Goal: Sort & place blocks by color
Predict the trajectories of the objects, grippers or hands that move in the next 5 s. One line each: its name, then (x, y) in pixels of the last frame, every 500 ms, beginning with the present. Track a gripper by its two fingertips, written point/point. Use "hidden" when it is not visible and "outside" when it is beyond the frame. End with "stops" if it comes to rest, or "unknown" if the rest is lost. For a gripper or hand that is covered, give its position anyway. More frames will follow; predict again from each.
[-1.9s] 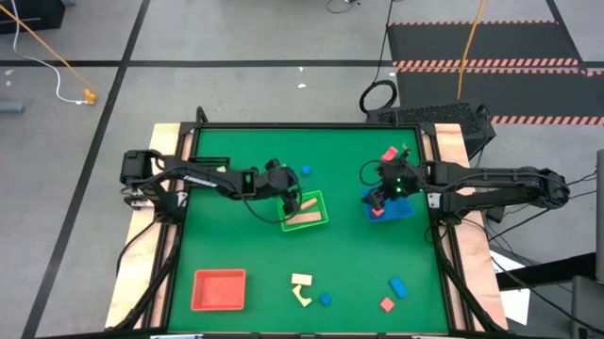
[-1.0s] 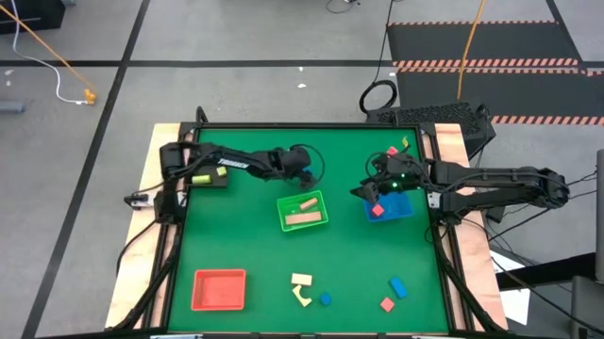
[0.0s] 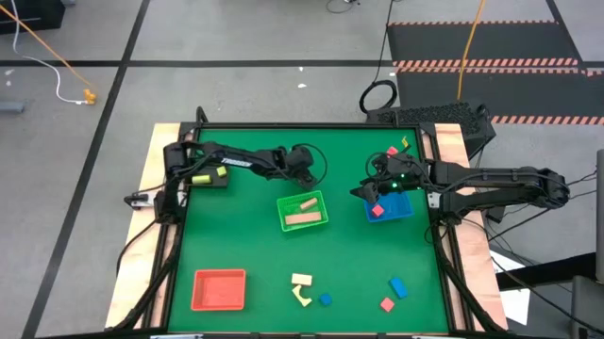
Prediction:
small blue block: hidden (310, 175) (328, 201) (327, 195) (324, 195) (323, 195) (330, 196) (329, 195) (329, 195) (329, 195) hidden
robot's left gripper: (299, 166)/(305, 172) (306, 167)/(312, 174) (329, 193)/(331, 204) (327, 186)/(330, 196) (326, 186)/(329, 196) (318, 186)/(322, 195) (330, 191)/(333, 202) stops
robot's right gripper: (350, 189)/(359, 181) (351, 192)/(358, 178) (343, 178)/(348, 169) (327, 199)/(328, 186) (328, 205)/(328, 192) (327, 199)/(331, 188) (325, 198)/(328, 188) (319, 197)/(320, 193) stops

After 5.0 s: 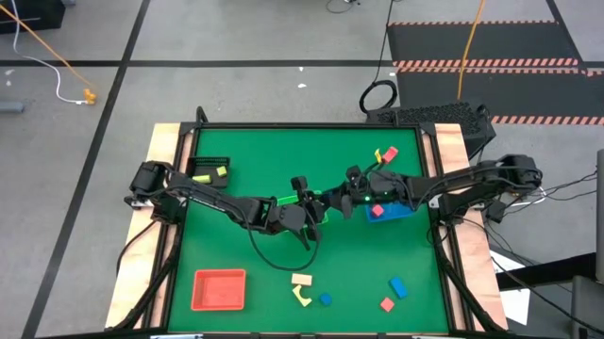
long blue block: (398, 287) (398, 287) (398, 287) (398, 287) (398, 287) (398, 287) (398, 287) (398, 287) (398, 288) (388, 280) (363, 249)
robot's left gripper: (329, 193)/(331, 200) (329, 196)/(330, 202) (297, 196)/(302, 207) (278, 191)/(284, 201) (279, 201)/(284, 211) (284, 215)/(288, 226) (286, 219)/(290, 230) (286, 219)/(290, 230) (286, 219)/(290, 230) (286, 219)/(290, 230) (314, 231)/(315, 244)
robot's right gripper: (319, 199)/(321, 193) (323, 198)/(327, 189) (327, 213)/(330, 200) (328, 223)/(331, 212) (339, 261)/(339, 252) (373, 302)/(383, 299) (390, 288)/(403, 286) (386, 288)/(399, 283) (394, 286)/(402, 282) (388, 285)/(393, 283) (352, 253)/(354, 250)

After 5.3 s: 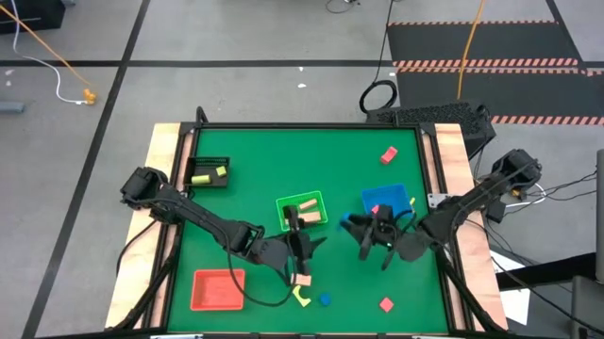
long blue block: (347, 219) (329, 203) (325, 201) (311, 224) (297, 248) (236, 275) (219, 287) (217, 293) hidden hidden hidden
robot's left gripper: (324, 223)/(327, 236) (324, 200)/(330, 212) (324, 197)/(326, 201) (319, 204)/(321, 207) (306, 238)/(307, 241) (226, 274)/(227, 278) (209, 279)/(212, 284) (211, 284)/(216, 295) (242, 280)/(244, 292) (249, 271)/(252, 283) (250, 269)/(253, 281)
robot's right gripper: (343, 219)/(345, 214) (329, 200)/(331, 195) (325, 201)/(327, 195) (327, 210)/(330, 198) (349, 250)/(350, 240) (372, 303)/(379, 299) (380, 307)/(387, 303) (376, 303)/(383, 298) (386, 320)/(393, 312) (381, 317)/(382, 303) (384, 320)/(382, 307)

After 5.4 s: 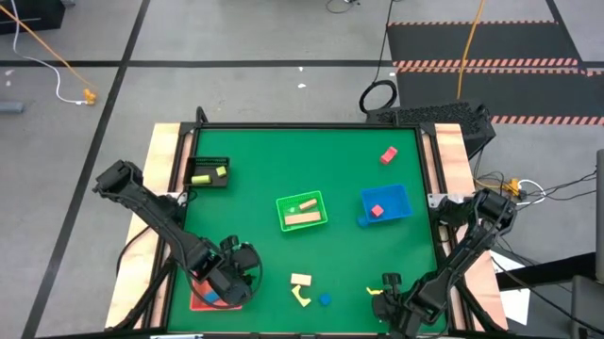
red square block: hidden (368, 255) (374, 211) (377, 205) (375, 206) hidden hidden hidden hidden hidden (379, 197)
robot's left gripper: (253, 265)/(256, 277) (261, 258)/(264, 270) (273, 255)/(276, 267) (278, 255)/(280, 267) (280, 251)/(281, 263) (280, 251)/(281, 263) (280, 250)/(282, 263) (280, 250)/(282, 263) (280, 250)/(281, 263) (280, 250)/(282, 263) (281, 255)/(284, 267)
robot's right gripper: (384, 319)/(383, 311) (355, 264)/(357, 256) (374, 203)/(379, 201) (368, 207)/(377, 201) (351, 215)/(354, 203) (342, 231)/(344, 215) (357, 234)/(355, 219) (362, 231)/(357, 217) (364, 226)/(361, 219) (345, 235)/(343, 230) (344, 245)/(345, 241)

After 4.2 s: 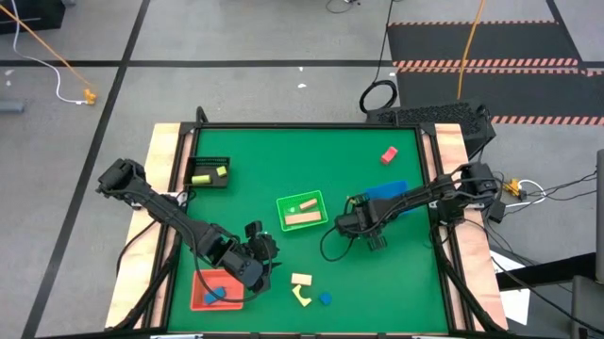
small blue block: hidden hidden hidden hidden hidden (315, 254) (317, 265) (317, 270) (314, 271) (306, 276) (279, 291)
robot's left gripper: (280, 250)/(281, 263) (281, 251)/(283, 264) (284, 256)/(286, 269) (282, 261)/(284, 274) (286, 263)/(288, 276) (294, 245)/(296, 258) (309, 270)/(305, 282) (316, 270)/(311, 282) (320, 267)/(315, 280) (317, 271)/(315, 278) (283, 287)/(281, 294)
robot's right gripper: (364, 226)/(361, 220) (329, 241)/(329, 240) (352, 247)/(356, 236) (360, 249)/(368, 237) (357, 249)/(360, 244) (311, 260)/(312, 255) (318, 276)/(318, 271) (316, 277)/(315, 271) (313, 274)/(311, 269) (313, 273)/(309, 264) (325, 287)/(324, 273)

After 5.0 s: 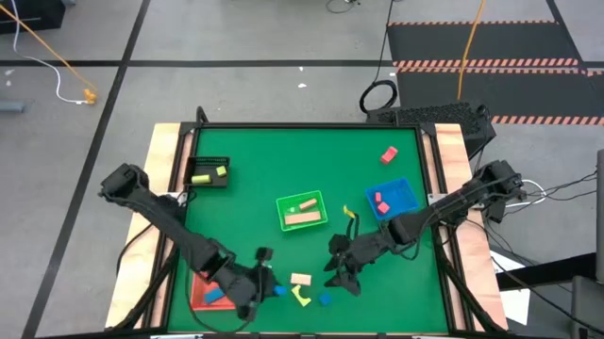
small blue block: (279, 291) (225, 293) (224, 290) (229, 287) (234, 285) (235, 284) (235, 284) hidden hidden (235, 284) (235, 284)
small blue block: (325, 299) (325, 299) (325, 299) (325, 299) (325, 299) (325, 296) (323, 291) (314, 281) (301, 266) (298, 251) hidden
robot's left gripper: (283, 287)/(281, 294) (225, 290)/(226, 297) (223, 286)/(225, 296) (224, 287)/(226, 298) (227, 286)/(229, 295) (227, 286)/(229, 296) (232, 282)/(234, 291) (242, 275)/(244, 284) (277, 274)/(279, 283) (288, 250)/(292, 260) (293, 220)/(302, 235)
robot's right gripper: (325, 287)/(324, 273) (325, 288)/(326, 274) (315, 300)/(316, 286) (324, 305)/(324, 289) (321, 311)/(320, 295) (318, 302)/(319, 287) (315, 293)/(317, 284) (309, 295)/(309, 285) (293, 268)/(294, 259) (292, 251)/(294, 244) (290, 232)/(292, 226)

